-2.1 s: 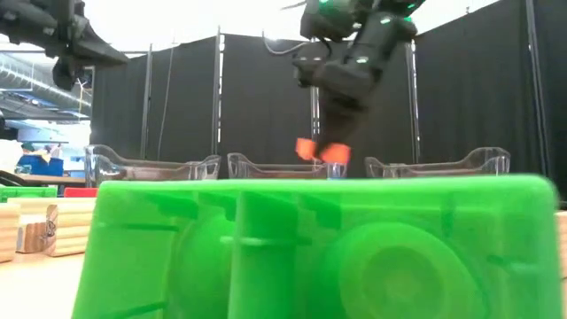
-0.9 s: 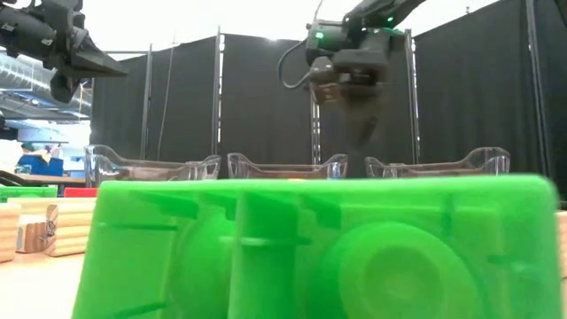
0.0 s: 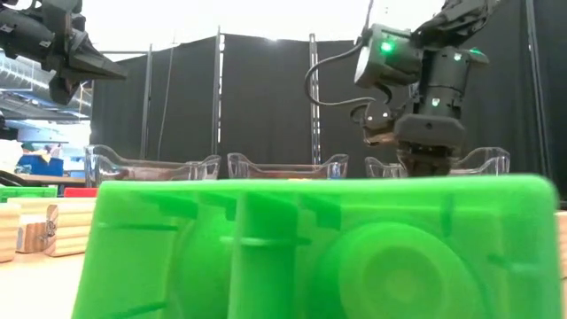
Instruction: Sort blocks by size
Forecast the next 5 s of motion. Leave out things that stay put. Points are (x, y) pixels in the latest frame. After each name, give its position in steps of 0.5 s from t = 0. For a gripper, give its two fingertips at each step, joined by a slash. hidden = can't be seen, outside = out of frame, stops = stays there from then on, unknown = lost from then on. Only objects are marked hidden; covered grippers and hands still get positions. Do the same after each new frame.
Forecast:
flat wooden block: hidden (369, 152) (413, 128) hidden hidden hidden hidden hidden hidden hidden hidden
robot's right gripper: (417, 229)/(418, 228) (369, 157)/(373, 161) (411, 132)/(417, 132) (395, 122)/(408, 130) (401, 81)/(392, 106) (446, 222)/(435, 231) (399, 205)/(402, 207) (402, 119)/(407, 119) (416, 152)/(432, 149) (429, 66)/(422, 91) outside

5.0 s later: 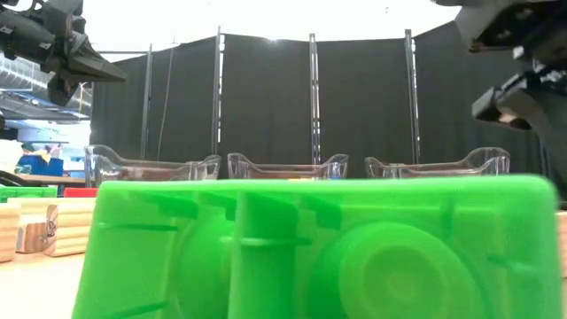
robot's right gripper: outside outside outside outside (459, 203)/(450, 198) (412, 133)/(419, 131) (414, 155)/(435, 152) (380, 103)/(392, 122) (515, 32)/(476, 100) outside outside

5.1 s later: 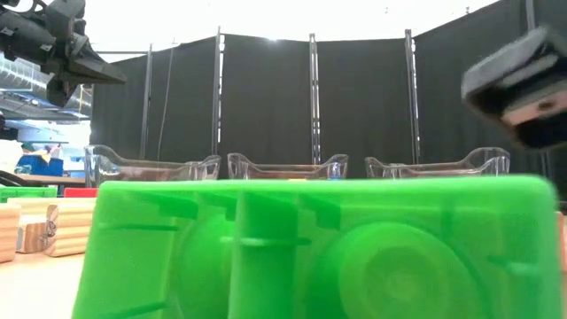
red plastic block: hidden hidden hidden hidden hidden hidden (280, 133) (198, 123) hidden hidden hidden
robot's right gripper: outside outside (498, 115)/(478, 119) outside outside (519, 222)/(506, 217) (260, 123)/(269, 128) (187, 105)/(196, 110) (178, 110)/(202, 119) (196, 80)/(197, 94) (166, 151)/(170, 152)

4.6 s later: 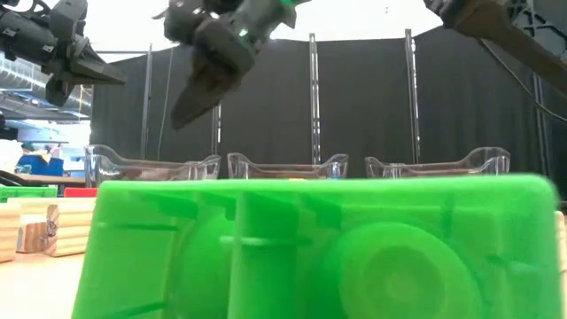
robot's right gripper: (181, 106)/(181, 115) (178, 173)/(181, 172) (208, 212)/(209, 209) (189, 141)/(195, 141) (188, 111)/(196, 112) (190, 102)/(204, 105) (180, 77)/(185, 85) (241, 141)/(234, 151) (220, 198)/(221, 203) (232, 218)/(235, 216) (187, 124)/(195, 129)

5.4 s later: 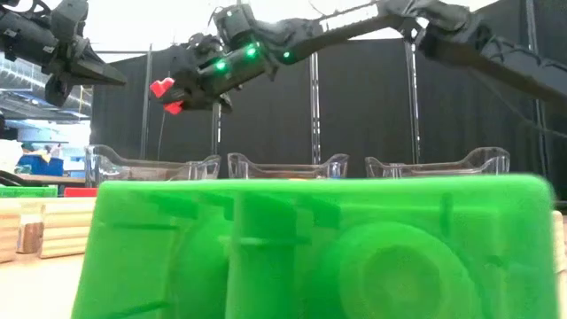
red plastic block: (168, 96) (180, 125) hidden hidden hidden hidden hidden hidden hidden hidden hidden
wooden block: hidden hidden hidden hidden hidden hidden hidden hidden hidden (202, 56) (346, 78)
robot's right gripper: (164, 96)/(174, 102) (176, 128)/(187, 133) (158, 81)/(177, 99) (135, 133)/(162, 132) (149, 186)/(180, 185) (158, 188)/(188, 186) (146, 150)/(176, 155) (152, 188)/(183, 189) (169, 204)/(177, 204) (201, 69)/(206, 72) (352, 71)/(354, 72)

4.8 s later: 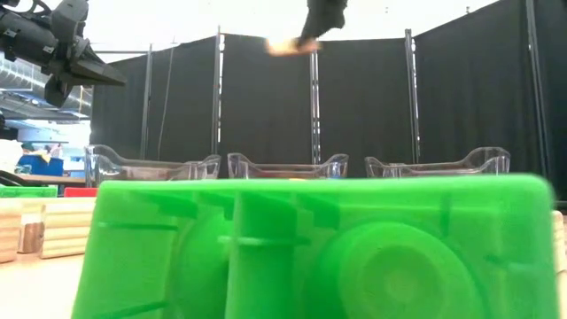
wooden block: (292, 46) (426, 126) hidden hidden hidden hidden hidden hidden hidden hidden hidden
orange plastic block: hidden hidden hidden hidden hidden hidden hidden (261, 128) (276, 175) (262, 181) (265, 184)
robot's right gripper: (289, 44)/(291, 46) (423, 126)/(427, 125) (400, 124)/(418, 126) (325, 51)/(316, 72) (299, 137)/(280, 144) (314, 214)/(292, 209) (300, 209)/(296, 207) (262, 121)/(269, 122) (280, 134)/(296, 135) (247, 121)/(261, 132) (249, 121)/(272, 132)

